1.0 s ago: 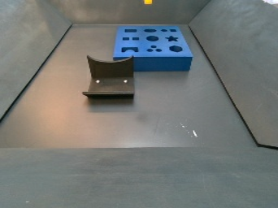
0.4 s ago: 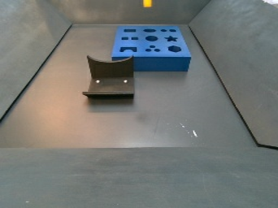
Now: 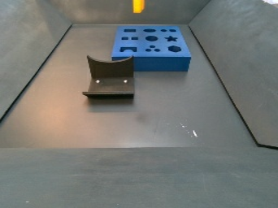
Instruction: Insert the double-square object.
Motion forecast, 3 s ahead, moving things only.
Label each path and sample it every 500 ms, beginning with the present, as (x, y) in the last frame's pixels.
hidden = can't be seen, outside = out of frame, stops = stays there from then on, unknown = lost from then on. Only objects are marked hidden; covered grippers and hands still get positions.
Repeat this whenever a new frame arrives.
yellow double-square peg: (139, 5) (131, 7) (125, 9) (124, 10) (124, 12) (127, 14) (129, 16)

